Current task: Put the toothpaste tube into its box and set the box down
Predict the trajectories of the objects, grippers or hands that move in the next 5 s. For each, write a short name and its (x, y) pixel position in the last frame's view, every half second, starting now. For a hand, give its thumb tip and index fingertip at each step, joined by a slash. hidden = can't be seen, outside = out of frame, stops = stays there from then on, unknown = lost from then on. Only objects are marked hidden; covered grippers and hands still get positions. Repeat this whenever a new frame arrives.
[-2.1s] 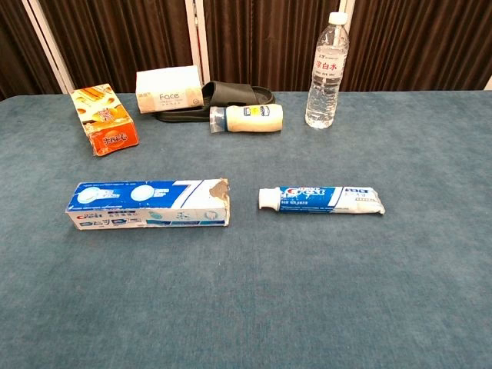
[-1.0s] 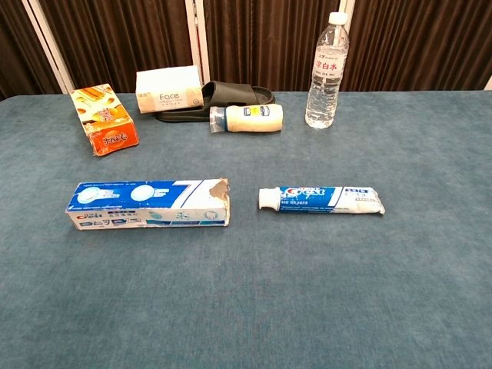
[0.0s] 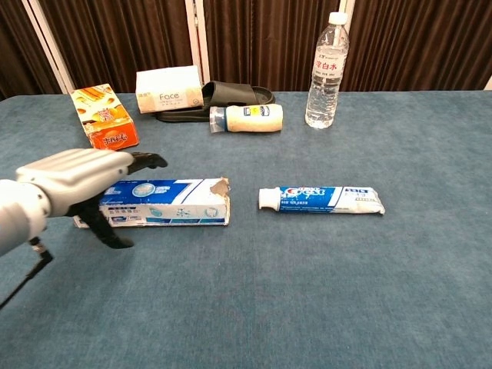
blue and white toothpaste box: (149, 204) (149, 204) (149, 204) (142, 191) (110, 125) (73, 91) (62, 85) (61, 84) (60, 83) (62, 91) (87, 112)
Crest toothpaste tube: (321, 200) (321, 200) (321, 200) (321, 200) (321, 200) (321, 200) (321, 200) (321, 200) (322, 201) (321, 198) (334, 149)
left robot hand: (131, 244)/(166, 164) (148, 227)/(180, 151) (144, 232)/(170, 175) (144, 208)/(159, 158) (113, 147)/(123, 89) (72, 120)/(74, 53) (63, 116)/(59, 47) (63, 114)/(58, 45) (62, 114)/(57, 45) (65, 121)/(60, 54) (87, 140)/(90, 77)
right robot hand: outside outside outside outside outside (455, 206)/(432, 137) (387, 218)/(345, 156) (367, 218)/(331, 157) (356, 220)/(331, 173) (348, 213)/(338, 185) (364, 164)/(354, 133)

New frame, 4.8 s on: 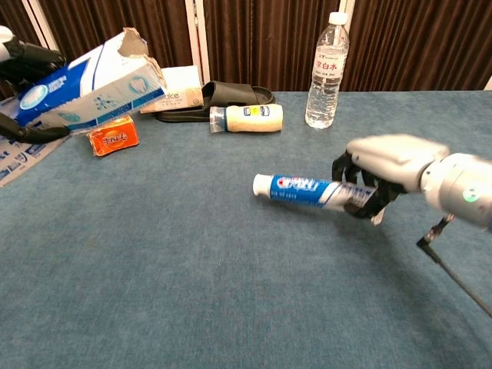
blue and white toothpaste box: (67, 104) (117, 125) (130, 112) (138, 85) (150, 91) (171, 83) (188, 77) (196, 75) (204, 74) (228, 65) (260, 55)
Crest toothpaste tube: (317, 193) (359, 82) (379, 10) (370, 22) (368, 24) (357, 4) (349, 0) (346, 2) (344, 5) (347, 13) hidden
left robot hand: (68, 132)/(66, 67) (116, 152)/(125, 92) (128, 137)/(141, 79) (138, 112)/(140, 49) (147, 120)/(151, 55) (167, 114)/(166, 45) (184, 107)/(181, 38) (193, 105)/(191, 35) (201, 104)/(201, 34) (223, 97)/(227, 26) (254, 87)/(258, 15)
right robot hand: (344, 208)/(336, 179) (393, 99)/(381, 64) (424, 23)/(411, 0) (417, 28)/(410, 0) (416, 28)/(407, 0) outside (424, 0)/(401, 0) (407, 0)/(394, 0) (399, 1)/(389, 0) (397, 10)/(388, 0) outside

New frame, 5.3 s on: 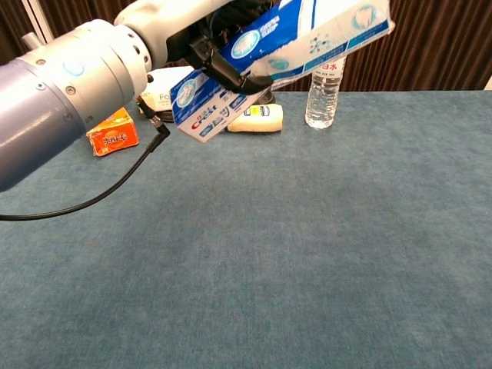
blue and white toothpaste box: (279, 49) (288, 36) (289, 17) (283, 1) (273, 1) (274, 2) (262, 3) (246, 4) (216, 4) (176, 5) (114, 3)
left robot hand: (272, 81)/(276, 8) (284, 68)/(280, 0) (291, 45)/(280, 0) (293, 19)/(271, 0) (282, 22)/(258, 0) (289, 18)/(257, 0) (289, 9)/(254, 0) (287, 0)/(249, 0) (252, 0)/(217, 0) (226, 0)/(191, 0) outside

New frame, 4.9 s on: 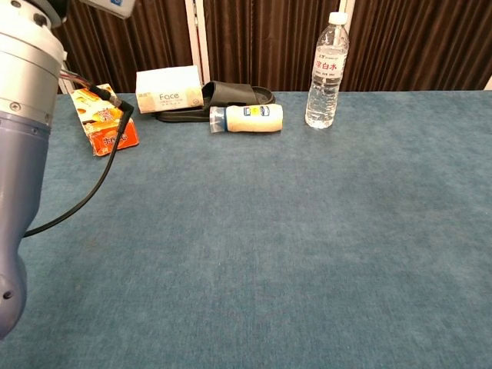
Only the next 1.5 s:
blue and white toothpaste box: (111, 2) (136, 6) (146, 83) (165, 173)
left robot hand: outside (177, 0)/(142, 0) (158, 89)/(147, 61) (139, 193)/(156, 128)

